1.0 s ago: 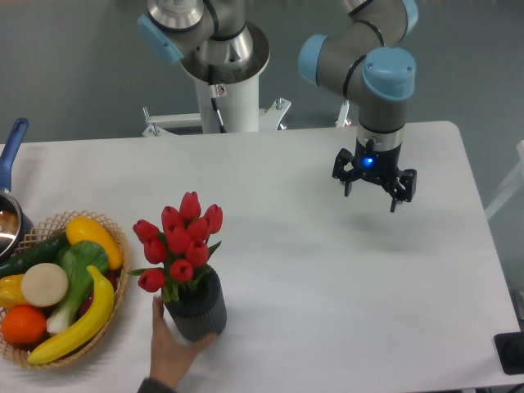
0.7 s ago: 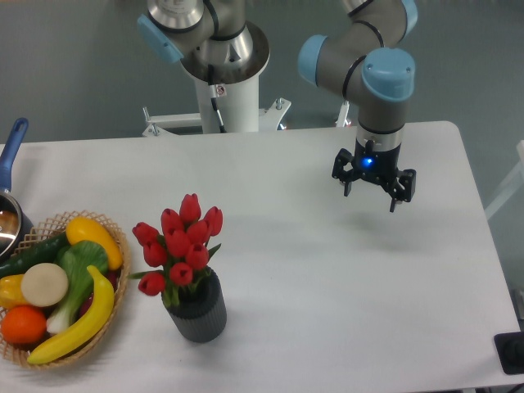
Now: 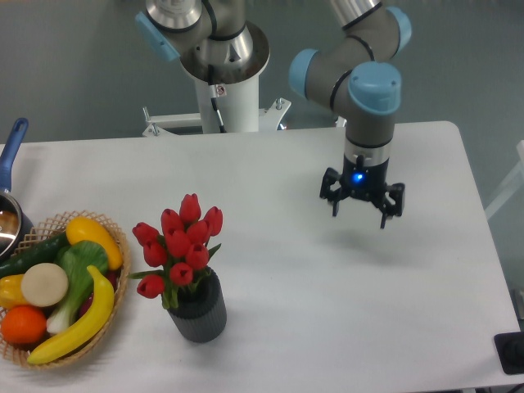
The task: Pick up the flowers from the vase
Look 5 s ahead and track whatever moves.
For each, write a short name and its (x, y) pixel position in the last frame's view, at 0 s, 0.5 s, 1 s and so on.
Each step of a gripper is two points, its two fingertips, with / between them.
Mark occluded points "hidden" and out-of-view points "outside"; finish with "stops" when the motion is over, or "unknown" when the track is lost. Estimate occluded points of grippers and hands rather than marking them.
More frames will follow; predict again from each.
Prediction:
red tulip bouquet: (179, 251) (179, 251) (179, 251) (179, 251) (179, 251) (176, 255) (169, 258) (172, 260) (175, 262) (182, 241) (191, 214)
gripper: (378, 219)/(335, 209) (338, 248)/(294, 232) (265, 261)/(225, 233) (237, 254)/(202, 221) (220, 259)/(187, 223) (214, 281)/(181, 242) (188, 273)/(180, 263) (187, 268)/(187, 268) (187, 263)/(187, 263) (192, 259)/(192, 259) (191, 223)/(191, 223)

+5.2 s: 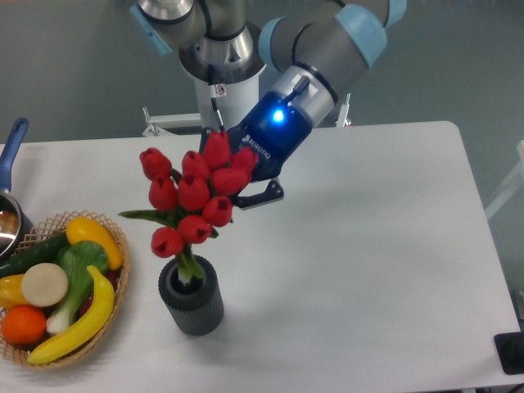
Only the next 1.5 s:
red tulip bouquet: (195, 201) (247, 192) (328, 197) (373, 229)
gripper: (199, 209)/(199, 209) (236, 197)/(236, 197) (328, 210)/(328, 210) (377, 226)/(377, 226)

